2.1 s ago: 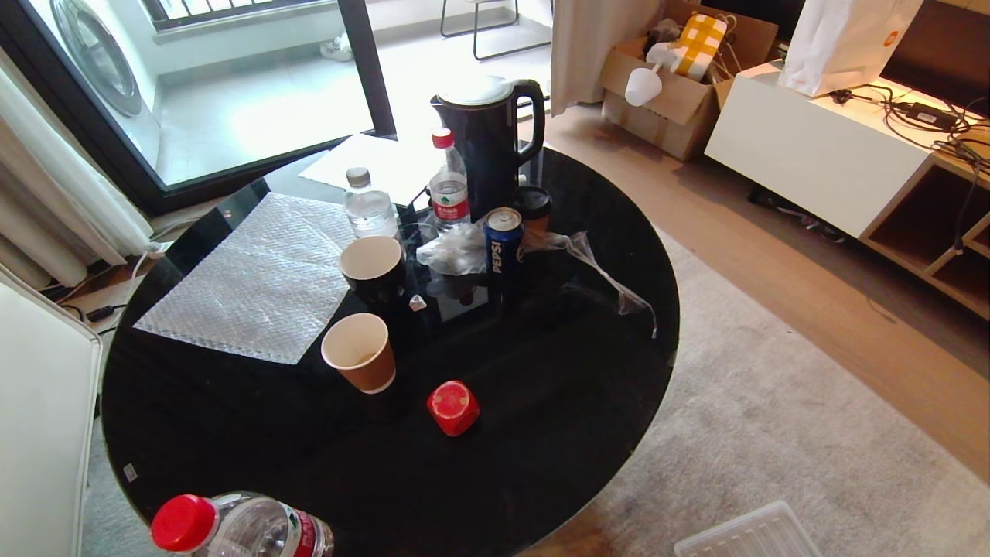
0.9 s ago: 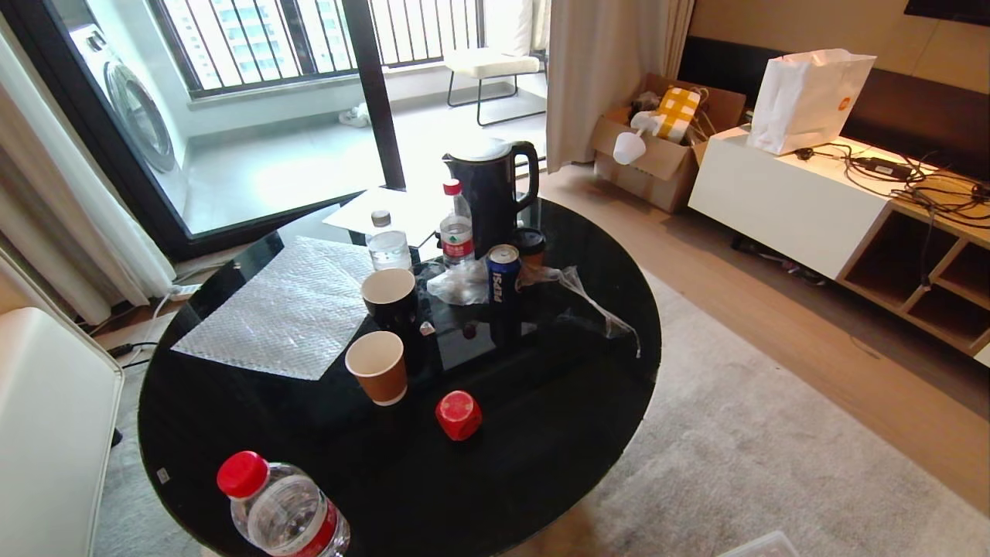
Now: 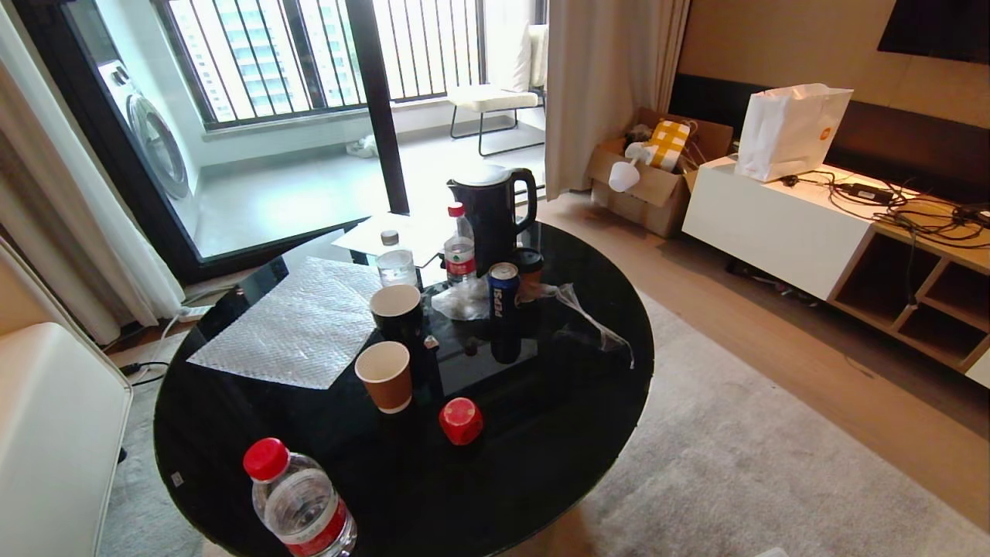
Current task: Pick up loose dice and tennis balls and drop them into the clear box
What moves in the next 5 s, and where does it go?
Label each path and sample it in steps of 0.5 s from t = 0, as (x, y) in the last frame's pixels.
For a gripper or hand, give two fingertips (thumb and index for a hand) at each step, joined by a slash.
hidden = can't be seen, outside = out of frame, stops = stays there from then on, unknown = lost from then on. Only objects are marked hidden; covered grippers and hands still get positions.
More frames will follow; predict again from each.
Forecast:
tennis ball: hidden hidden hidden hidden hidden (807, 555) (771, 539) (761, 534) (761, 534) (761, 519) (764, 499)

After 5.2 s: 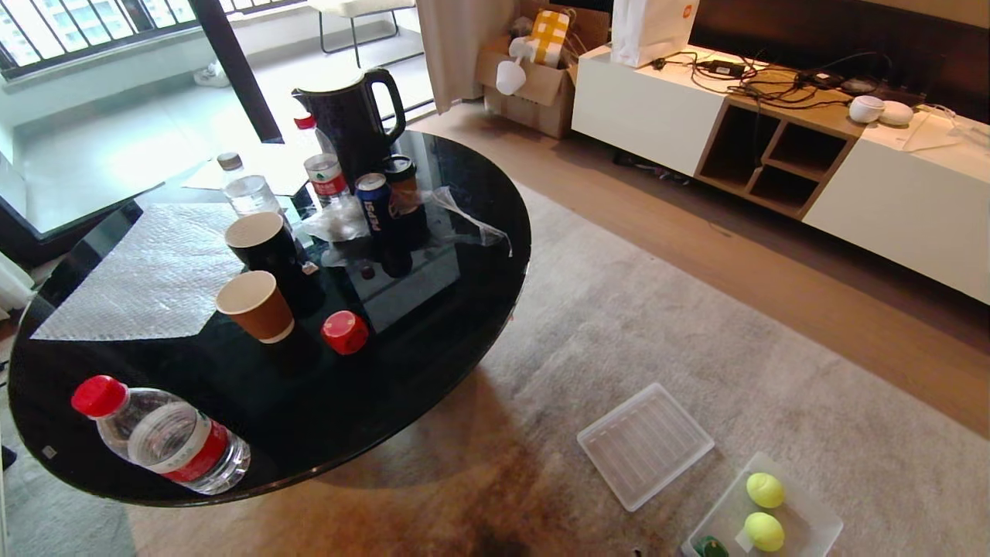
tennis ball: (766, 490) (770, 470) (776, 452) (784, 435) (795, 419) (808, 404) (816, 390) (779, 364) (741, 339) (716, 322) (716, 322)
tennis ball: (764, 531) (767, 512) (772, 495) (778, 478) (786, 462) (796, 448) (802, 435) (768, 410) (735, 386) (713, 370) (713, 370)

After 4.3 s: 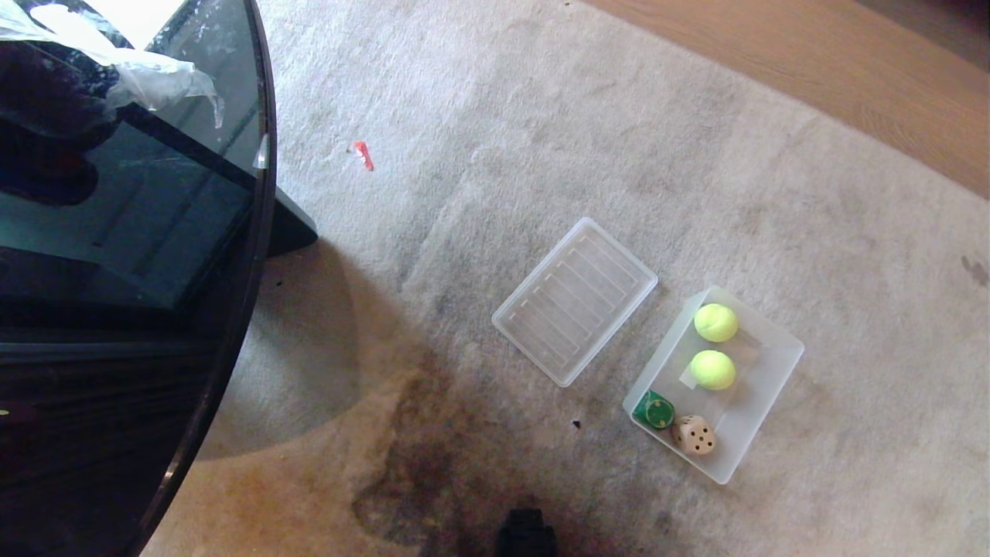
yellow die: hidden hidden hidden hidden (853, 381) (744, 351) (696, 372) (680, 371) (684, 362) stops
tennis ball: (713, 370) (713, 370) (713, 370) (713, 370) (713, 370) (713, 370) hidden (723, 368) stops
robot's right gripper: outside outside outside (972, 447)/outside (815, 367)/(856, 382) (710, 339)/(740, 353) (681, 367)/(711, 380) (672, 367)/(717, 385) (704, 377)/(745, 393) (779, 409)/(781, 409) (962, 522)/(965, 522)

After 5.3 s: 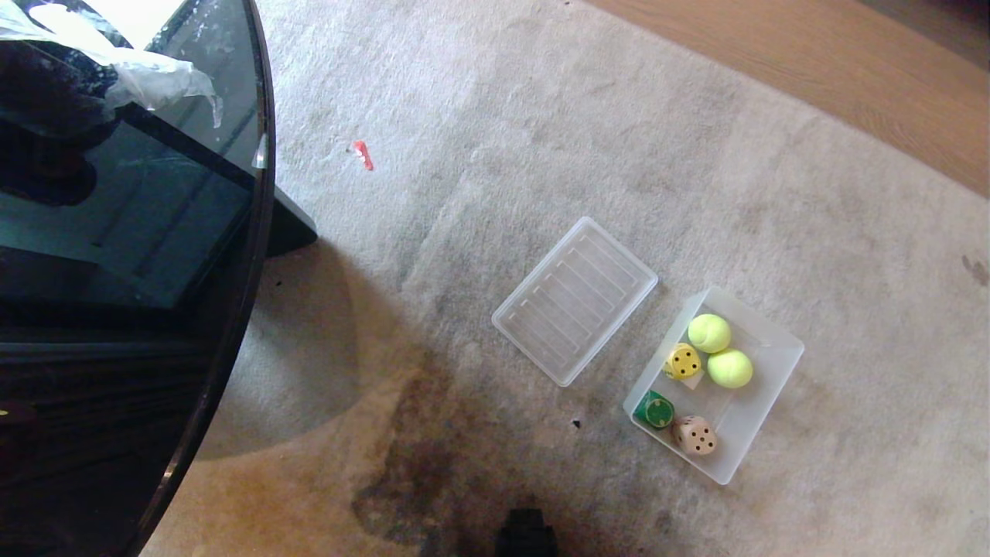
yellow die: (684, 362) (684, 362) (684, 362) (676, 372) (668, 383) (661, 400) (654, 417) (649, 436) (645, 456) (642, 477) (642, 493)
tennis ball: (710, 333) (710, 333) (710, 333) (701, 343) (691, 355) (682, 373) (674, 392) (669, 411) (665, 432) (661, 454) (661, 468)
tennis ball: (730, 368) (730, 368) (730, 368) (721, 378) (713, 389) (704, 406) (696, 423) (691, 442) (686, 461) (683, 482) (682, 496)

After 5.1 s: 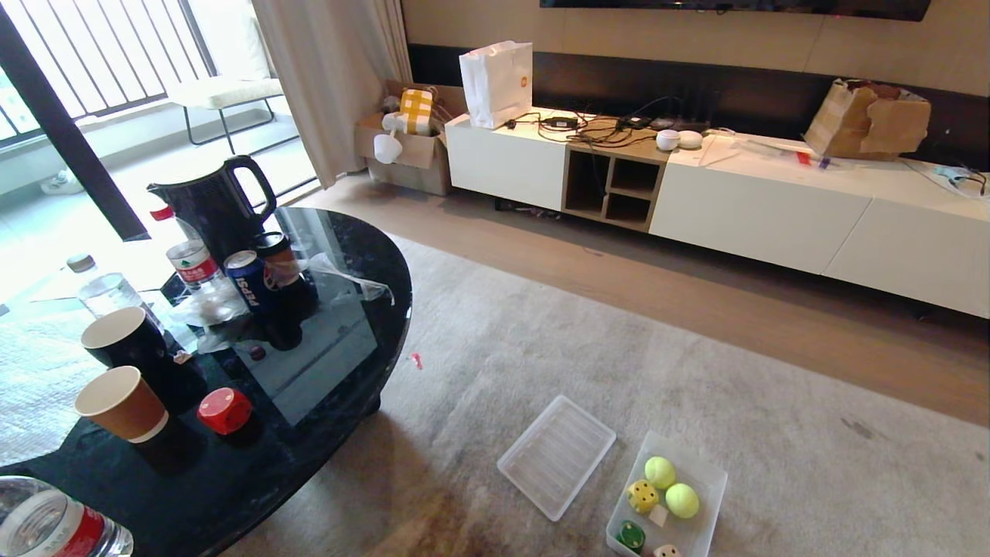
yellow die: (642, 497) (642, 497) (642, 497) (642, 497) (642, 497) (642, 498) (642, 503) (642, 520) (642, 527) (642, 529) (663, 538)
tennis ball: (661, 472) (661, 472) (661, 472) (661, 472) (661, 472) (660, 473) (659, 478) (659, 497) (659, 504) (659, 506) (681, 515)
tennis ball: (682, 500) (682, 500) (682, 500) (682, 500) (682, 500) (682, 501) (682, 506) (681, 524) (681, 531) (681, 532) (703, 543)
human hand: outside outside outside outside outside (716, 84)/(733, 96) (589, 104)/(606, 113) (185, 43)/(202, 52) (197, 115)/(214, 121) outside outside

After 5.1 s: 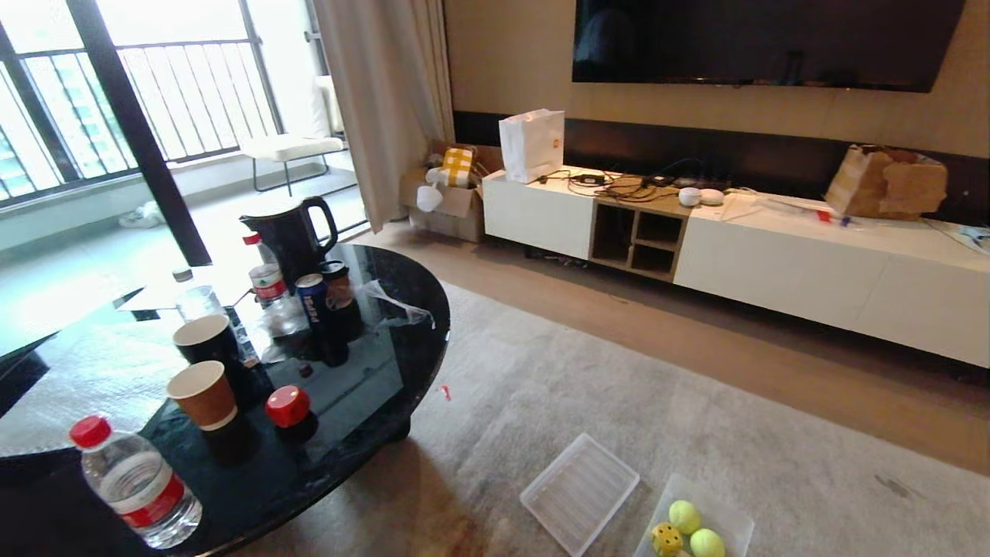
human hand: outside outside (65, 206)/(70, 223) outside outside outside outside outside outside (387, 152)/(370, 156) outside

